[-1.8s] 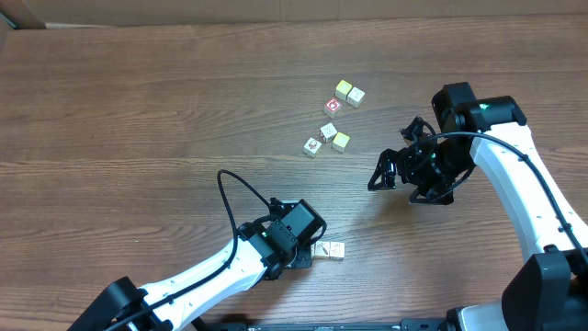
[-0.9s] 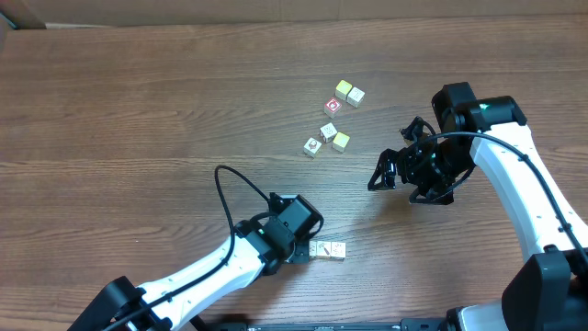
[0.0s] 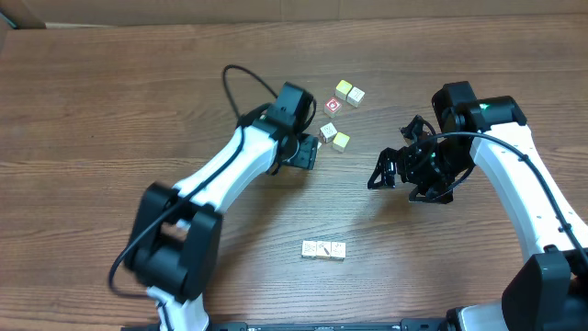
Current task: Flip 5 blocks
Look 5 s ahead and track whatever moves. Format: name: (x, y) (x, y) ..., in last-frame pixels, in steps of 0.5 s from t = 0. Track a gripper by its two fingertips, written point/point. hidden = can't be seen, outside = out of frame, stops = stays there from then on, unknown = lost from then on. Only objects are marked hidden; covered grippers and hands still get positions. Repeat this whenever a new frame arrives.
white block with acorn drawing: (312, 147) hidden hidden hidden hidden hidden hidden hidden hidden hidden (301, 228)
robot's left gripper: (284, 149)/(311, 154) (298, 146)/(317, 151) (304, 146)/(313, 148) (303, 149)/(306, 150) (281, 161)/(284, 161) (277, 239)/(280, 240) (281, 255)/(284, 255) (289, 250)/(291, 250) (290, 251)/(292, 250) (290, 257)/(290, 257) (278, 205)/(287, 203)

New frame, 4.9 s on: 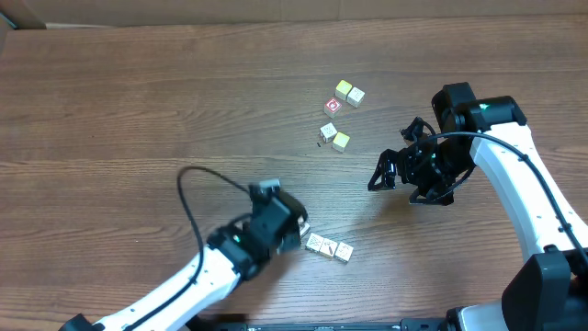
white block with acorn drawing: (301, 228) (301, 228) (300, 229) (298, 234) (298, 236) (299, 236) (300, 236) (300, 236) (301, 237) (304, 239) (307, 241)
robot's left gripper: (279, 226)/(288, 225) (291, 190)/(297, 190) (306, 215)/(310, 216) (305, 222)/(307, 222) (268, 223)/(270, 223) (281, 233)/(283, 234) (287, 239)/(288, 239) (282, 237)/(283, 237) (286, 231)/(287, 231) (294, 238)/(295, 239) (290, 236)/(290, 236)

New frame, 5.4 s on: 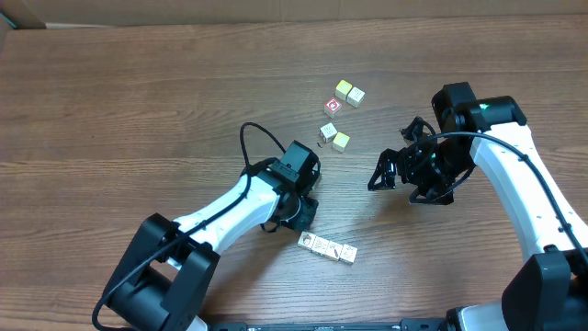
white block with acorn drawing: (307, 241) (307, 241) (307, 241) (305, 243) (303, 246) (302, 248) stops
robot's left gripper: (301, 219)/(303, 220) (308, 223)/(309, 224) (313, 225)/(314, 226) (318, 233)/(319, 233) (315, 236)/(315, 236) (314, 238)/(314, 238) (314, 236)/(314, 236) (292, 223)/(292, 223) (298, 229)/(298, 229) (294, 234)/(294, 234) (296, 239)/(296, 239)

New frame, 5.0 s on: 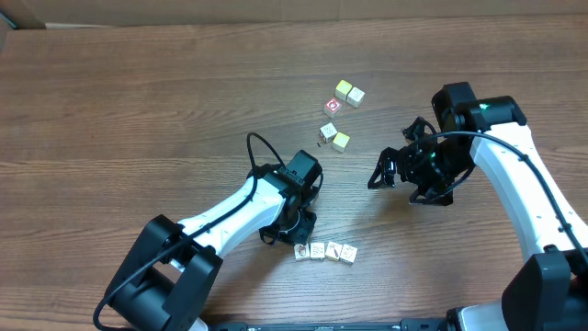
robot's left gripper: (296, 239)/(296, 239) (300, 232)/(300, 232) (300, 222)/(300, 222) (276, 210)/(278, 210) (277, 210)/(278, 210) (277, 210)/(278, 210) (277, 210)/(278, 211) (277, 210)/(278, 211) (277, 210)/(278, 210) (276, 212)/(277, 213) (274, 218)/(274, 218)
robot's right gripper: (370, 187)/(409, 201) (370, 187)/(408, 200) (375, 184)/(401, 193) (374, 214)/(379, 216) (342, 217)/(342, 217) (334, 241)/(334, 241) (334, 240)/(334, 240) (332, 241)/(332, 241) (330, 240)/(330, 240) (378, 228)/(378, 228) (382, 254)/(382, 254)

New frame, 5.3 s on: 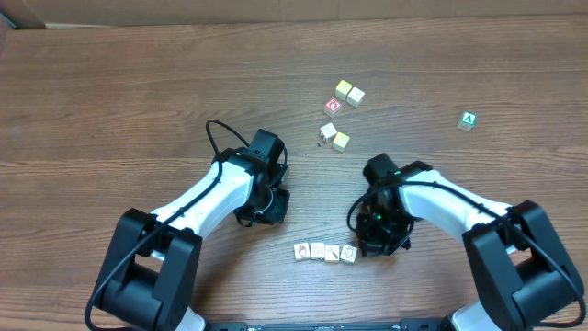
robot's left gripper: (273, 218)/(274, 218) (273, 219)/(274, 219) (281, 219)/(281, 219) (314, 223)/(314, 223) (312, 231)/(312, 231) (309, 237)/(309, 237) (313, 242)/(313, 242) (302, 242)/(302, 242) (298, 243)/(298, 243) (263, 251)/(263, 250) (284, 263)/(285, 263)
robot's right gripper: (365, 256)/(365, 256) (353, 252)/(353, 252) stops

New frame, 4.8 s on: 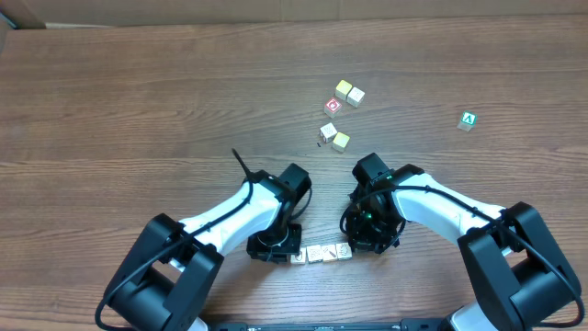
white block with red-patterned side: (328, 132) (328, 132) (328, 132) (328, 132) (328, 132) (328, 132) (328, 132) (328, 134) (320, 137) (273, 149) hidden
robot's left gripper: (279, 262)/(279, 262) (290, 261)/(290, 261) (283, 267)/(283, 267) (268, 252)/(270, 252) (262, 185)/(282, 183) (288, 140)/(328, 134) (313, 131)/(342, 116) (328, 137)/(334, 132) (317, 137)/(321, 135) (272, 149)/(275, 148) (247, 159)/(250, 158)
robot's right gripper: (353, 251)/(353, 251) (353, 252)/(353, 252) (354, 252)/(354, 252) (349, 228)/(385, 245) (360, 221)/(396, 241) (362, 222)/(398, 241) stops

